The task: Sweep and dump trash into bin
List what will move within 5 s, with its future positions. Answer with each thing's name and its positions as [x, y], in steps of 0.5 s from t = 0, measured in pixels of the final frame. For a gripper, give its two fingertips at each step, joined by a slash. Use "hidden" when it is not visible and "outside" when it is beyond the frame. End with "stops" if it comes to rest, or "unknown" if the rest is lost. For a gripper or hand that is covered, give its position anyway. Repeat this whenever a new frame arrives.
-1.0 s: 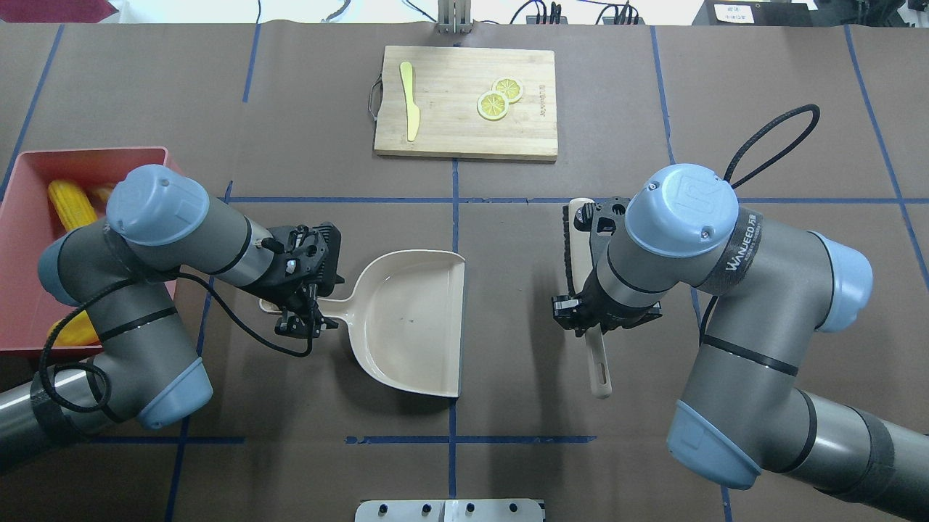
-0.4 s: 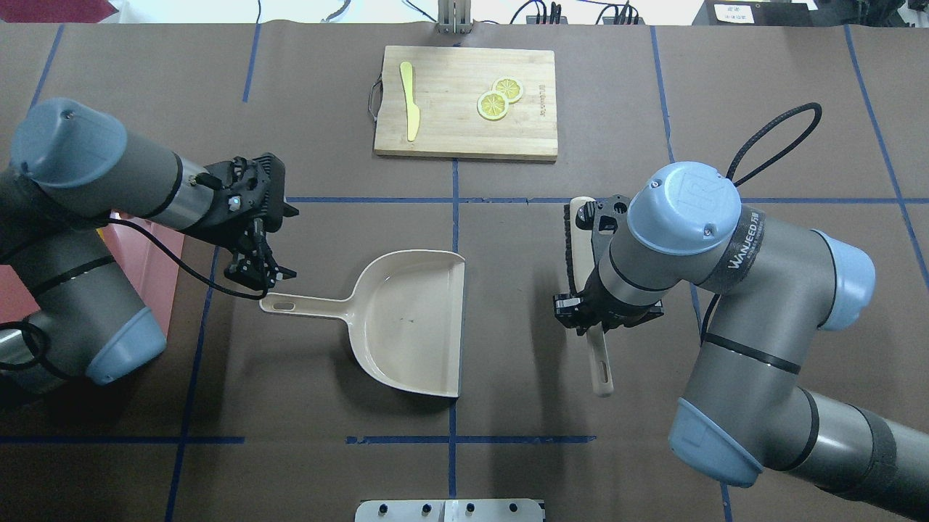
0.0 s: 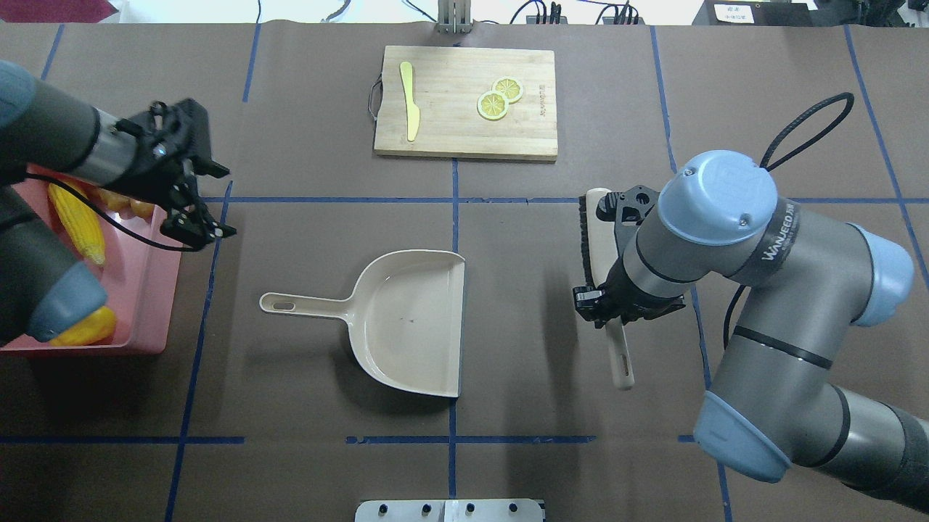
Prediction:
white hand brush with black bristles: [602, 270] [665, 240] [729, 221] [794, 218] [855, 220] [882, 248] [909, 276] [910, 291] [893, 297] [877, 303] [871, 303]
robot's left gripper: [225, 179]/[231, 233] [62, 132]/[88, 172] outside outside outside outside outside outside stops
robot's right gripper: [602, 322]/[619, 322] [660, 296]/[677, 294] [720, 277]/[737, 274] [811, 269]/[827, 266] [867, 273]/[883, 269] [911, 306]/[927, 302] outside [902, 340]/[916, 340] [882, 350]/[897, 349] [875, 339]/[914, 336] outside

